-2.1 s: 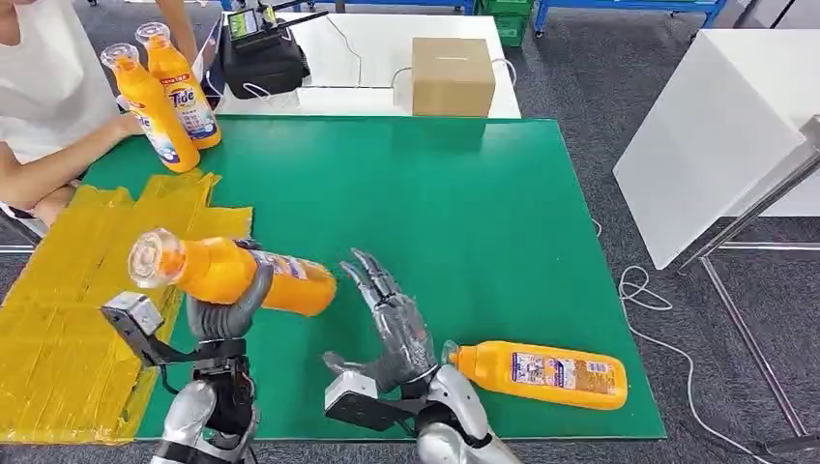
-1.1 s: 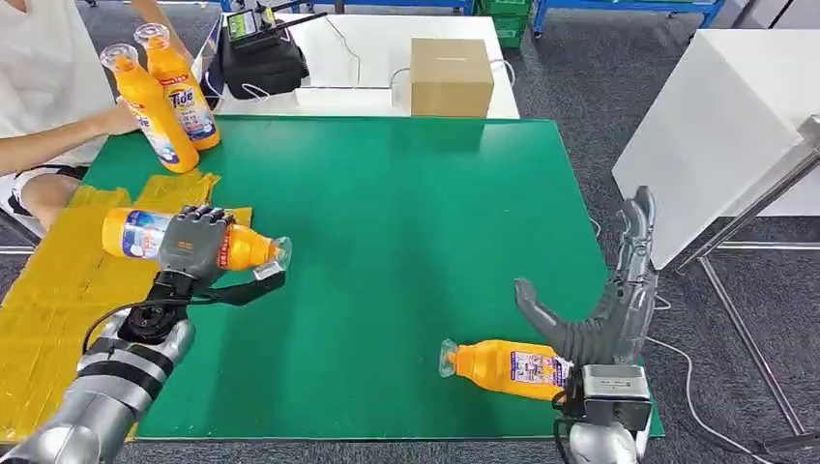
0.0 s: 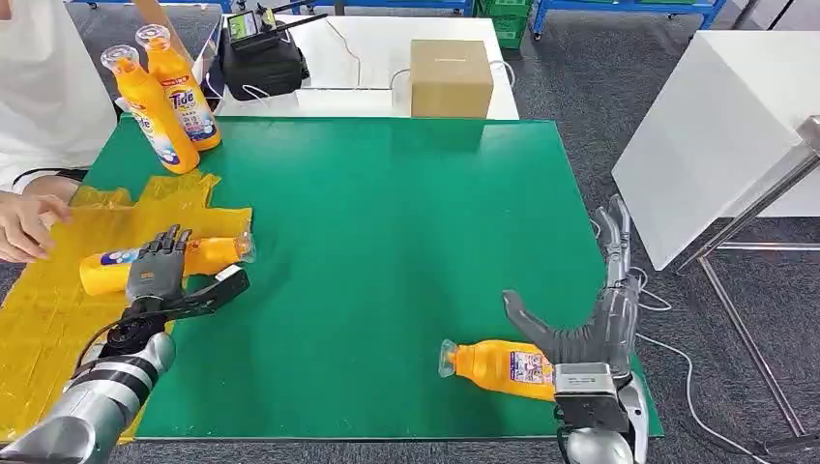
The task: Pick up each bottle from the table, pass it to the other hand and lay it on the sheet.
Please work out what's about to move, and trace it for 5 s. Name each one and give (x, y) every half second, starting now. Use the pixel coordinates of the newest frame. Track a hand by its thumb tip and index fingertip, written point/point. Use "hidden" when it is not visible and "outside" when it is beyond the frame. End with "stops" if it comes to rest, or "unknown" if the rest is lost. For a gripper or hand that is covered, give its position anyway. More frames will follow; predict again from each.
orange detergent bottle: (164, 263) (112, 237) (60, 212) (48, 157) (112, 91) (120, 83) stops
orange detergent bottle: (538, 372) (538, 372) (538, 372) (538, 372) (538, 372) (536, 368) (542, 353) (534, 315) (524, 269) (516, 229) (392, 258)
left robot hand: (205, 274)/(187, 231) (239, 290)/(207, 233) (272, 305)/(227, 235) (300, 316)/(250, 235) (322, 325)/(275, 236) (330, 327)/(284, 235) (331, 325)/(285, 234) (339, 336)/(304, 242) (351, 348)/(329, 250) (370, 337)/(363, 235) (366, 318)/(341, 229)
right robot hand: (506, 294)/(618, 196) (528, 341)/(603, 255) (550, 388)/(589, 314) (558, 411)/(572, 350) (541, 402)/(549, 346) (533, 397)/(539, 326) (535, 381)/(542, 324) (532, 345)/(543, 295) (526, 302)/(545, 256) (495, 258)/(545, 226) (388, 295)/(418, 240)
human hand: (69, 215)/(53, 247) (67, 200)/(68, 232) (65, 184)/(84, 217) (71, 153)/(101, 183) (119, 117)/(134, 131) (108, 100)/(118, 110) (121, 105)/(132, 114) stops

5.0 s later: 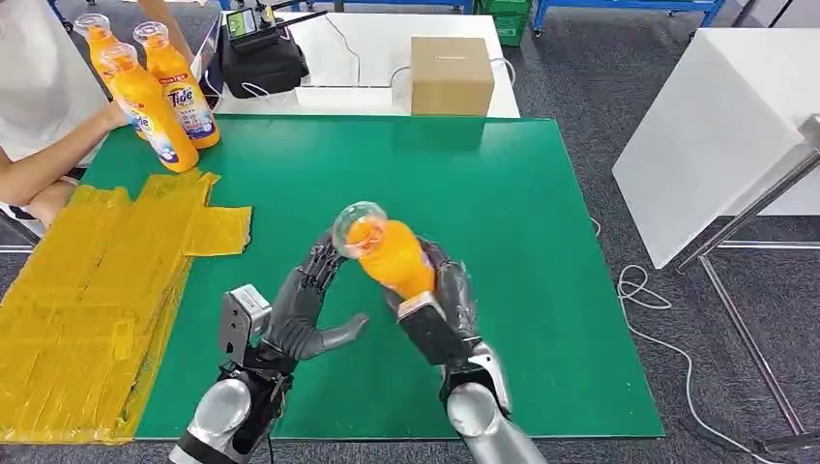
orange detergent bottle: (392, 258) (345, 278) (328, 278) (307, 274) (309, 305) (319, 299) (325, 296) (322, 285) (318, 279) (313, 277) (296, 278)
left robot hand: (366, 318)/(341, 229) (357, 315)/(316, 219) (346, 317)/(307, 224) (311, 308)/(273, 231) (297, 286)/(270, 209) (311, 281)/(290, 206) (322, 278)/(301, 204) (333, 286)/(315, 208) (338, 290)/(320, 210) (334, 288)/(318, 210) (318, 286)/(299, 238)
right robot hand: (388, 295)/(418, 240) (372, 323)/(365, 256) (348, 323)/(351, 254) (323, 317)/(332, 255) (328, 342)/(329, 282) (336, 337)/(338, 279) (342, 333)/(346, 276) (341, 325)/(344, 265) (339, 321)/(340, 259) (332, 318)/(334, 256) (319, 319)/(318, 256)

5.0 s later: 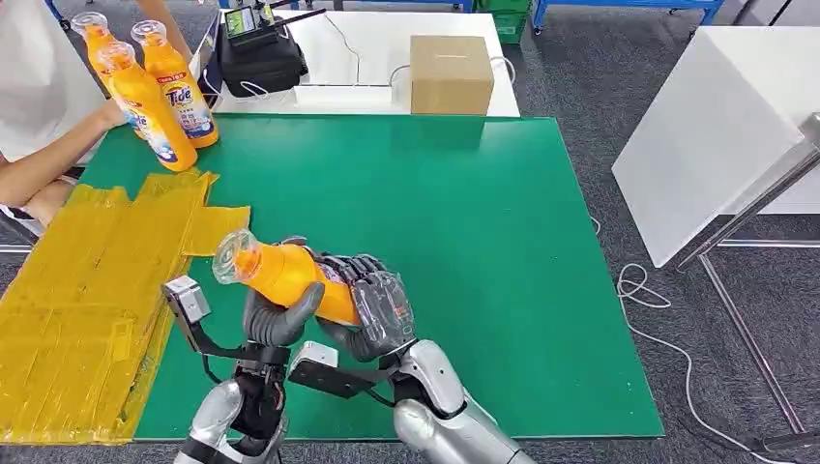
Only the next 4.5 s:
orange detergent bottle: (296, 278) (274, 269) (246, 254) (208, 265) (169, 276) (164, 270) (168, 260) (165, 255) (133, 211) (69, 128)
left robot hand: (318, 286)/(299, 238) (296, 265)/(265, 228) (250, 279)/(241, 220) (234, 281)/(226, 230) (217, 283)/(211, 239) (228, 275)/(216, 232) (245, 265)/(226, 221) (264, 286)/(197, 202) (282, 324)/(227, 221) (304, 329)/(263, 229)
right robot hand: (319, 319)/(318, 256) (316, 337)/(322, 255) (369, 317)/(432, 213) (427, 307)/(507, 205) (484, 297)/(582, 198) (501, 301)/(598, 206) (507, 309)/(599, 218) (546, 331)/(638, 247) (543, 337)/(630, 251) (524, 331)/(614, 244)
human hand: (119, 105)/(131, 114) (119, 105)/(131, 114) (119, 105)/(131, 114) (120, 106)/(132, 115) (121, 106)/(133, 115) (111, 133)/(122, 146) (99, 167)/(107, 185) (130, 211)/(109, 239) (118, 198)/(108, 235) (102, 160)/(117, 172)

